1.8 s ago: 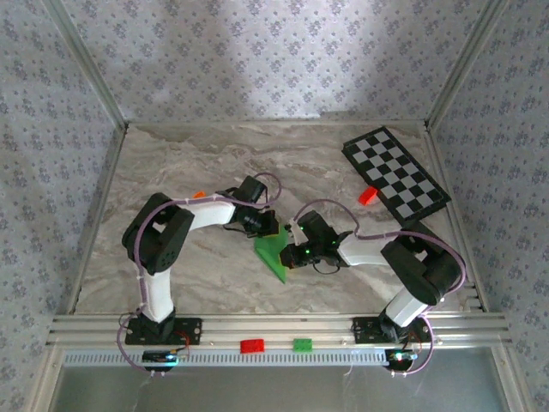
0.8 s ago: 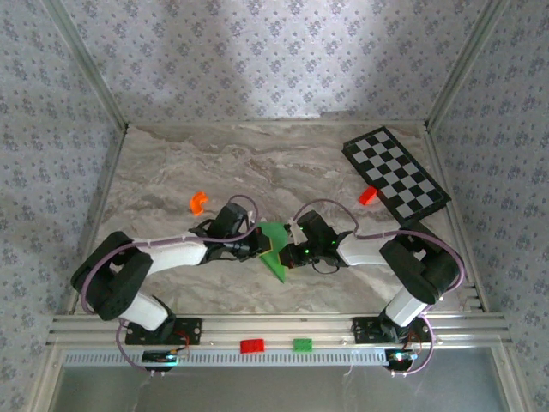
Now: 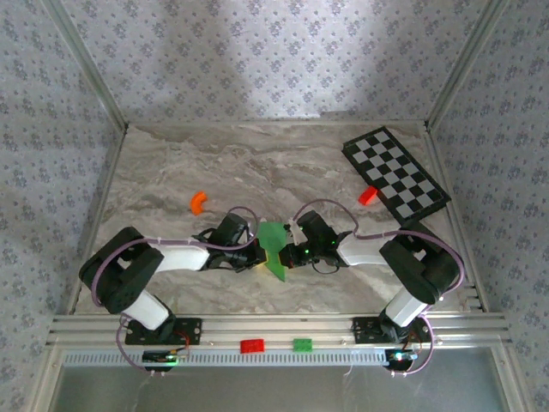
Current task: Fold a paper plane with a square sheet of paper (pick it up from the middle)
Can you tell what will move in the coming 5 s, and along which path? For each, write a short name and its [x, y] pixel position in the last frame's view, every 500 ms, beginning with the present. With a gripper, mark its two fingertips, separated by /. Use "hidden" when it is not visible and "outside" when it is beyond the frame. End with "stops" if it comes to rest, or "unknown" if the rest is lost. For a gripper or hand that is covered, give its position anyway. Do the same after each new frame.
robot's right gripper: [280, 259]/[281, 259] [280, 259]/[281, 259] [280, 259]/[281, 259] [287, 251]/[294, 250] [276, 265]/[277, 265] [282, 278]/[283, 278] [273, 273]/[275, 272] [280, 280]/[283, 280] [291, 288]/[293, 288] [289, 273]/[290, 273] [284, 271]/[284, 271]

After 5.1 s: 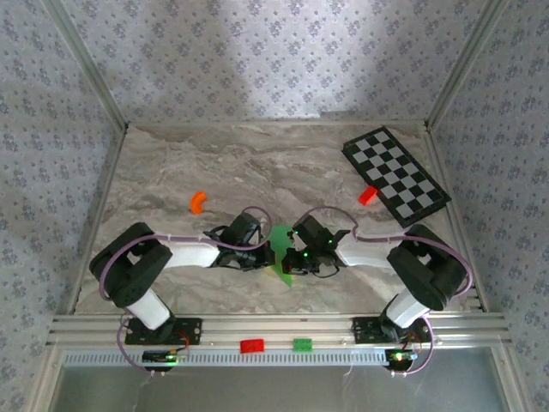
robot's left gripper: [274, 261]/[274, 261] [273, 257]/[273, 257] [265, 251]/[265, 251] [255, 244]/[255, 243] [274, 254]/[274, 254] stops
robot's right gripper: [284, 271]/[285, 272] [284, 271]/[285, 271] [285, 271]/[286, 271] [291, 269]/[291, 269] [291, 268]/[292, 268] [281, 264]/[281, 264] [286, 269]/[288, 269] [282, 267]/[284, 267] [288, 275]/[290, 275] [302, 278]/[304, 279] [294, 269]/[295, 269]

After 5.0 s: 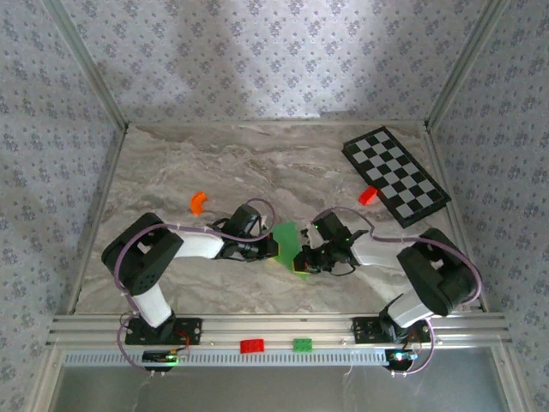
robot's left gripper: [277, 253]/[277, 253] [279, 250]/[280, 249] [279, 259]/[280, 258] [257, 249]/[258, 248] [254, 242]/[258, 239] [254, 244]/[261, 240] [253, 245]/[263, 238] [256, 242]/[267, 233] [263, 238]/[272, 229] [272, 232]/[277, 227] [271, 230]/[271, 229]
robot's right gripper: [294, 269]/[294, 269] [294, 271]/[295, 271] [294, 271]/[294, 271] [293, 271]/[294, 271] [301, 250]/[310, 253] [295, 252]/[300, 253] [294, 250]/[294, 250] [297, 245]/[297, 245] [297, 244]/[297, 244] [298, 243]/[298, 243] [301, 243]/[305, 246]

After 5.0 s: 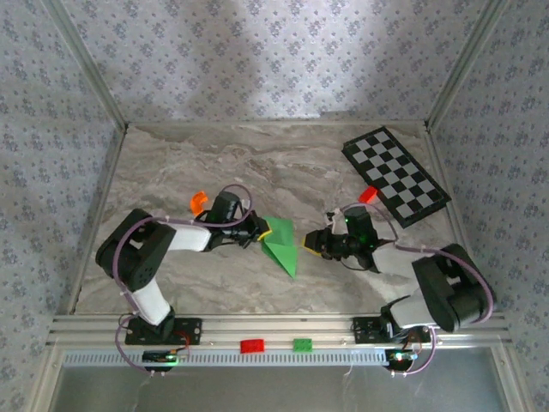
green folded paper: [279, 242] [264, 240] [261, 239] [261, 238] [260, 238] stops
robot's left gripper: [270, 230]/[271, 229] [253, 226]/[254, 225] [251, 230]/[254, 227] [254, 227]/[254, 227] stops
robot's right gripper: [302, 243]/[306, 246] [306, 237]/[316, 236] [322, 234]/[333, 236] [290, 261]/[302, 251] [271, 256]/[281, 245] [270, 254]/[278, 245] [270, 252]/[276, 245] stops

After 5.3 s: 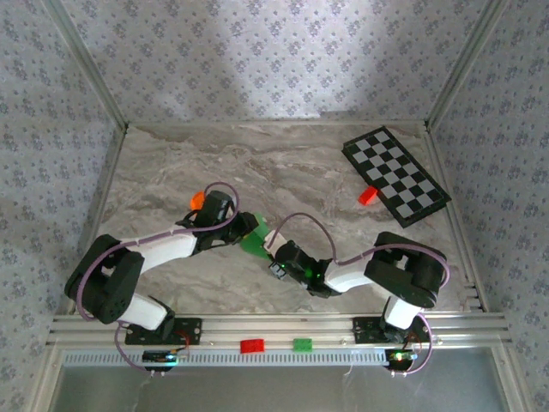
robot's left gripper: [252, 229]/[257, 224] [245, 229]/[251, 224] [247, 227]/[249, 226] [248, 227]/[249, 226] [248, 227]/[249, 226] [247, 227]/[249, 226] [232, 227]/[244, 217] [231, 231]/[243, 221] [238, 229]/[244, 225] [249, 234]/[252, 232] [251, 239]/[252, 238]

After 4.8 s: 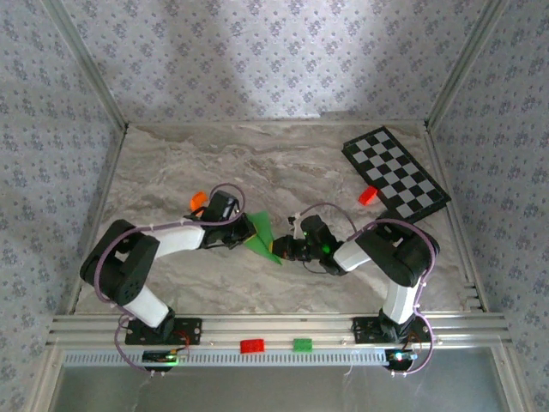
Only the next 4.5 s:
robot's left gripper: [253, 233]/[254, 232] [251, 239]/[252, 238] [251, 239]/[252, 238] [258, 227]/[260, 226] [264, 227]/[265, 226] stops

